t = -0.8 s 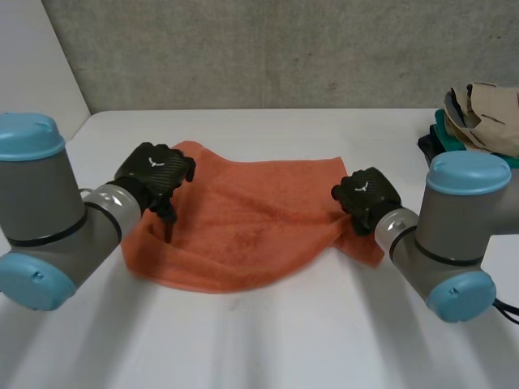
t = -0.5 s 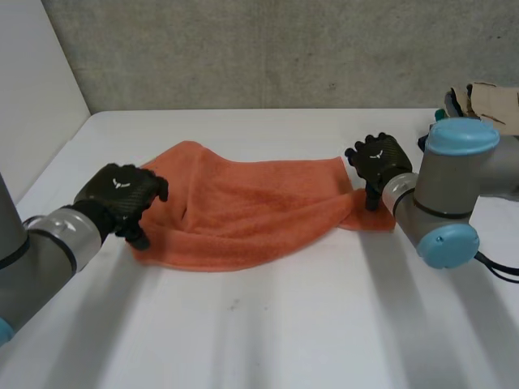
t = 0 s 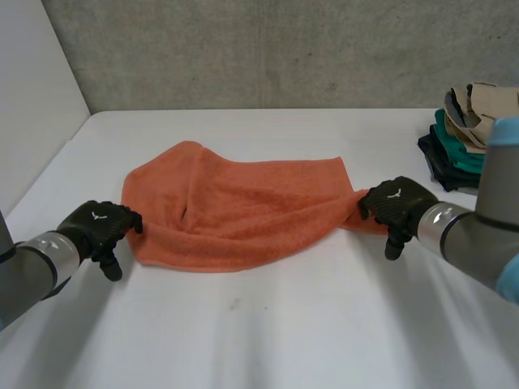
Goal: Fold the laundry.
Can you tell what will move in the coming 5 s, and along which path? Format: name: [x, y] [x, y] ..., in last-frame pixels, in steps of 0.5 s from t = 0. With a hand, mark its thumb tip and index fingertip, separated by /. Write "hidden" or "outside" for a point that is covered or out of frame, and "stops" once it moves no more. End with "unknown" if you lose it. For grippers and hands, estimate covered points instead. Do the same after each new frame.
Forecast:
orange towel: [238, 209] [236, 200] [236, 197] [237, 187] [223, 98] [238, 192] [238, 192] [238, 187] [261, 239] [266, 125] [268, 172]
left black-gloved robot hand: [115, 276]/[139, 231] [113, 239]/[129, 210] [111, 207]/[119, 191] [99, 171]/[105, 158] [77, 97]/[88, 80] [119, 249]/[136, 212] [124, 256]/[137, 215] [107, 235]/[113, 211] [74, 288]/[91, 263] [70, 73]/[81, 53] [77, 175]/[92, 152]
right black-gloved robot hand: [392, 256]/[364, 216] [391, 217]/[373, 192] [393, 189]/[382, 175] [407, 170]/[394, 155] [418, 89]/[406, 65] [396, 226]/[383, 212] [402, 227]/[389, 213] [404, 229]/[391, 214] [465, 297]/[442, 284] [454, 81]/[440, 55] [462, 167]/[443, 145]

